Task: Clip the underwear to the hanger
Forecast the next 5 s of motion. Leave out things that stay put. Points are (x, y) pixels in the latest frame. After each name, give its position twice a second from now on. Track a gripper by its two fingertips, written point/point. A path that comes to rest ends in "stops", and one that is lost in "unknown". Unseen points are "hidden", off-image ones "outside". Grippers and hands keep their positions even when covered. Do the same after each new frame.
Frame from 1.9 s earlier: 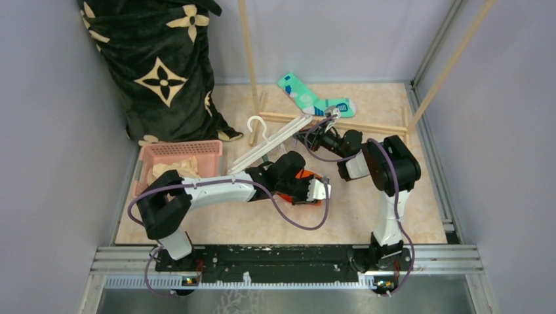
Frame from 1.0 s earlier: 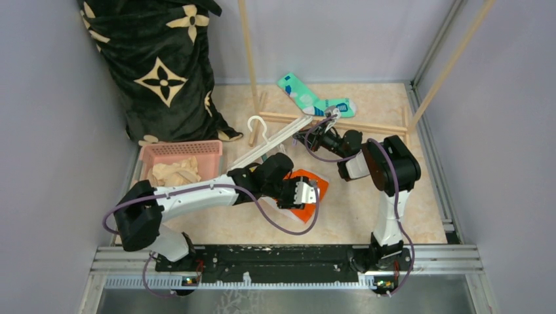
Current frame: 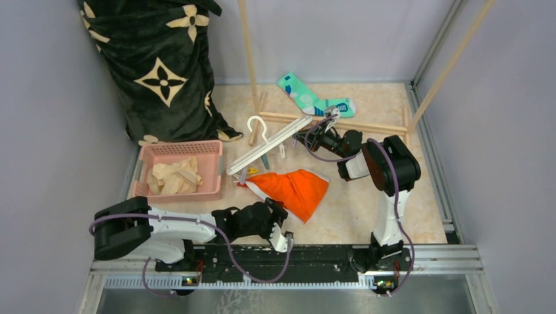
white clip hanger: (270, 144) (270, 144) (270, 144) (270, 144) (270, 144) (271, 145) (273, 149) (275, 154) (276, 160) (274, 167) (274, 168)
orange underwear: (294, 191) (294, 189) (292, 186) (291, 184) (290, 182) (288, 177) (284, 184) (281, 190) stops
robot's left gripper: (283, 204)/(277, 222) (288, 198)/(284, 209) (296, 191)/(294, 201) (293, 197)/(291, 205) (293, 196)/(293, 196) (297, 180)/(297, 180) (295, 183)/(295, 183) (290, 189)/(290, 189) stops
robot's right gripper: (293, 134)/(294, 133) (293, 134)/(294, 133) (293, 134)/(294, 133) (293, 134)/(294, 133) (293, 134)/(294, 133) (292, 136)/(292, 135) (296, 144)/(297, 143) (299, 146)/(300, 146) (299, 154)/(300, 153) (299, 161)/(299, 161) (299, 164)/(299, 163)

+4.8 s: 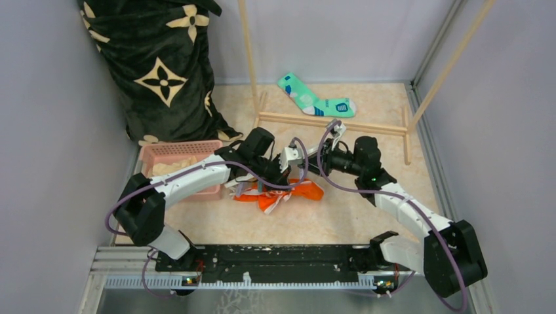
white clip hanger: (274, 168) (274, 168) (276, 166) (278, 166) (277, 168) (276, 172) (276, 177) stops
orange underwear: (279, 194) (280, 194) (282, 194) (280, 194) (279, 194) (277, 198) (276, 203) stops
robot's left gripper: (290, 189)/(290, 189) (290, 190)/(290, 190) (291, 189)/(291, 189) (290, 183)/(290, 183) (290, 183)/(290, 183) (290, 184)/(290, 184) (286, 177)/(292, 191) (278, 171)/(287, 186) (266, 157)/(276, 170) (268, 157)/(275, 164) (275, 161)/(275, 161)
robot's right gripper: (299, 163)/(299, 162) (299, 164)/(299, 164) (298, 167)/(299, 166) (297, 167)/(298, 167) (298, 171)/(299, 169) (295, 176)/(301, 168) (297, 175)/(307, 165) (303, 173)/(317, 166) stops

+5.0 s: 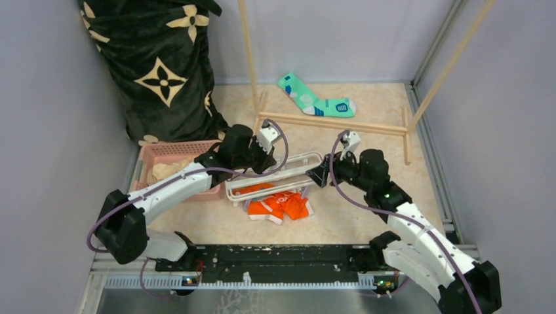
white clip hanger: (275, 178) (287, 136) (288, 115) (284, 101) (277, 126) (273, 159) (272, 169) (273, 169) (274, 169) (276, 168) (281, 164)
orange underwear: (276, 204) (281, 179) (281, 156) (279, 142) (273, 165) (268, 197) (265, 208) (265, 208) (266, 207) (268, 206) (279, 204)
robot's left gripper: (275, 161)/(275, 161) (278, 125)/(278, 125) (281, 103)/(281, 103) (276, 78)/(276, 78) (264, 117)/(264, 117) (262, 150)/(262, 150) (262, 158)/(262, 158) (263, 159)/(263, 159) (266, 158)/(266, 158) stops
robot's right gripper: (307, 171)/(319, 165) (313, 163)/(328, 153) (308, 161)/(318, 143) (314, 162)/(325, 143) (334, 167)/(346, 137) (319, 159)/(323, 134) (310, 167)/(312, 148) (336, 146)/(351, 137) (335, 165)/(345, 167) (327, 161)/(332, 164) (332, 158)/(332, 159)

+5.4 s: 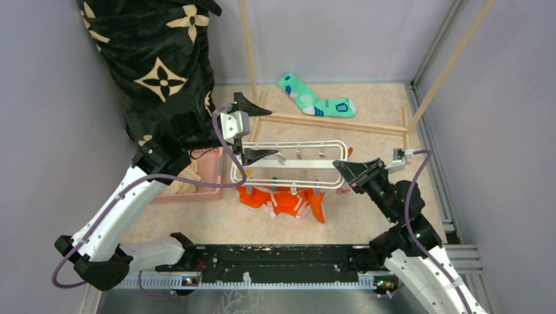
white clip hanger: (289, 165) (320, 118) (358, 66) (366, 34) (377, 26) (379, 23) (381, 17) (379, 13) (375, 9) (373, 9) (374, 21)
orange underwear: (283, 200) (291, 157) (326, 89) (324, 58) (333, 46) (333, 44) (339, 40) (338, 36) (335, 34) (333, 36) (335, 59)
robot's left gripper: (273, 115)/(278, 149) (266, 95)/(280, 127) (268, 97)/(283, 124) (266, 109)/(282, 132) (266, 110)/(282, 132) (266, 113)/(282, 135) (265, 113)/(282, 134) (265, 113)/(282, 135) (263, 113)/(280, 135) (260, 115)/(277, 137) (259, 118)/(276, 140)
robot's right gripper: (336, 161)/(336, 162) (365, 136)/(365, 137) (390, 107)/(389, 108) (391, 74)/(390, 75) (393, 74)/(392, 75) (392, 71)/(391, 72) (393, 67)/(392, 68) (391, 65)/(390, 66) (388, 61)/(387, 62) (383, 58)/(382, 59) (387, 73)/(380, 81)

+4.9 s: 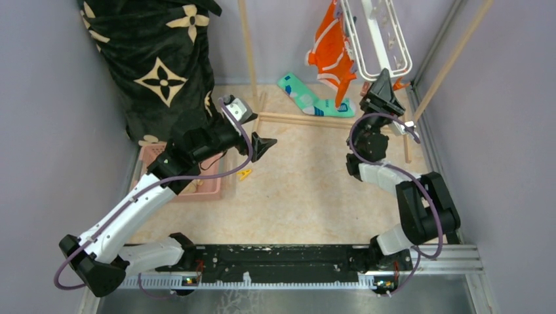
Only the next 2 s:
white clip hanger: (373, 19) (381, 37) (382, 36) (381, 34) (379, 31)
orange underwear: (333, 55) (348, 89) (346, 86) (344, 77) (342, 68)
robot's left gripper: (259, 117)/(276, 139) (259, 118)/(277, 139) (252, 123)/(274, 134) (216, 151)/(241, 153) (189, 156)/(214, 150)
robot's right gripper: (386, 69)/(379, 78) (396, 103)/(395, 108) (369, 123)/(388, 137) (366, 154)/(389, 166) (369, 157)/(394, 167)

